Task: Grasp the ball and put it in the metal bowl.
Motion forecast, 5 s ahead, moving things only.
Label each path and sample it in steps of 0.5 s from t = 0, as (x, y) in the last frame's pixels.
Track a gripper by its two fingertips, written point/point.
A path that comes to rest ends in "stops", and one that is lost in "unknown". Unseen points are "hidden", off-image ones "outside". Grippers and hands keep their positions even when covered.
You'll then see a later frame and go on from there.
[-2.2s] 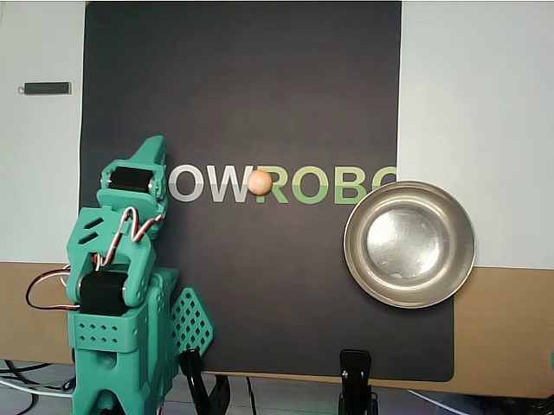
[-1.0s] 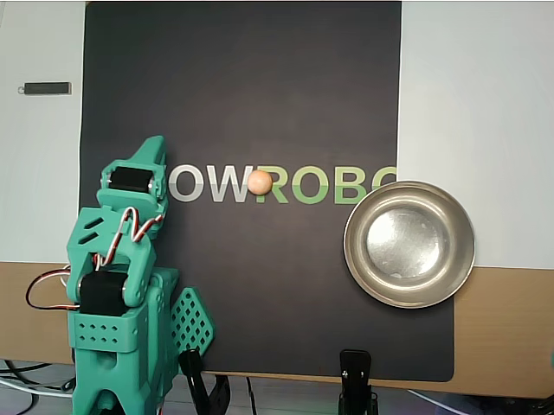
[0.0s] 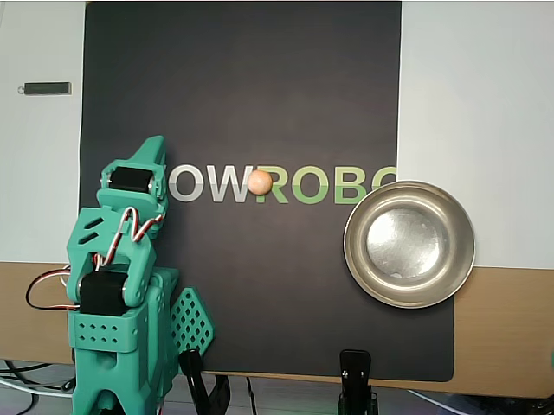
teal robot gripper: (157, 137)/(159, 145) (157, 137)/(159, 145) (157, 139)/(159, 147) (157, 140)/(160, 148) (158, 142)/(160, 150) (153, 145)/(154, 152) (148, 148)/(149, 155) (144, 150)/(143, 157) (151, 141)/(150, 148) stops

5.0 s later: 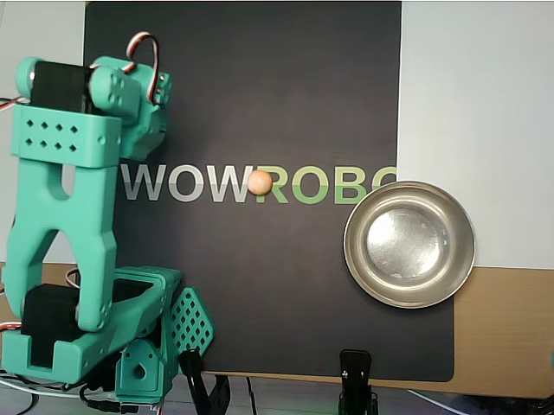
teal robot gripper: (147, 139)/(146, 146) (151, 139)/(150, 146) (154, 141)/(153, 148) (158, 150)/(157, 157) (167, 159)/(165, 166) (178, 161)/(176, 168) (186, 165)/(184, 172) (192, 175)/(188, 181) (201, 181)/(198, 187) (217, 183)/(213, 188) (234, 184)/(230, 189)

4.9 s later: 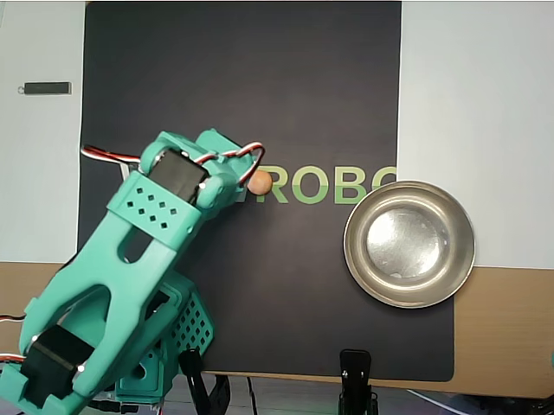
teal robot gripper: (230, 184)/(226, 189) (248, 183)/(244, 188) (254, 186)/(249, 191) (260, 185)/(254, 190) (262, 186)/(257, 191) (262, 187)/(257, 192) (259, 184)/(254, 189) stops

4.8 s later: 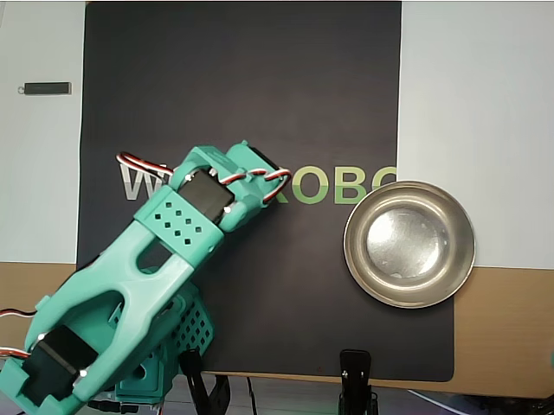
teal robot gripper: (259, 181)/(254, 186) (259, 181)/(254, 186) (254, 183)/(249, 189) (255, 181)/(248, 188) (267, 169)/(252, 185) (265, 173)/(246, 193) (266, 177)/(247, 197) (270, 174)/(251, 194) stops

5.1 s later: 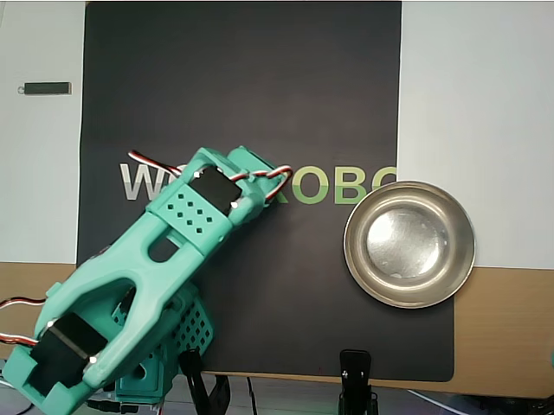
teal robot gripper: (269, 174)/(249, 194) (264, 173)/(245, 193) (264, 171)/(245, 191) (267, 168)/(248, 188) (267, 168)/(248, 188) (266, 169)/(248, 188) (264, 172)/(248, 188) (264, 171)/(248, 188) (263, 170)/(247, 187) (258, 168)/(242, 186) (256, 168)/(240, 186)

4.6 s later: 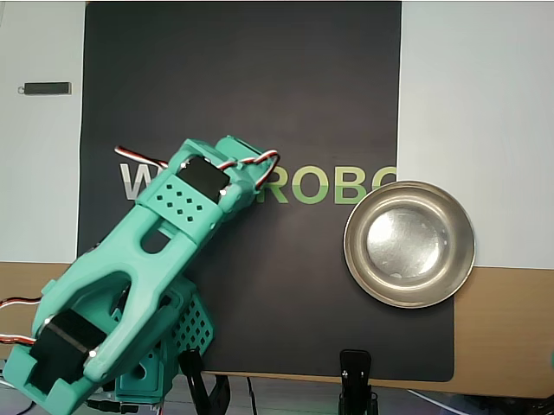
teal robot gripper: (257, 168)/(241, 186) (255, 168)/(240, 186) (255, 169)/(239, 187) (255, 169)/(239, 187) (255, 168)/(239, 186) (257, 163)/(241, 181) (258, 161)/(241, 179) (264, 158)/(247, 177) (286, 165)/(267, 183) (323, 183)/(301, 198) (360, 194)/(336, 207)

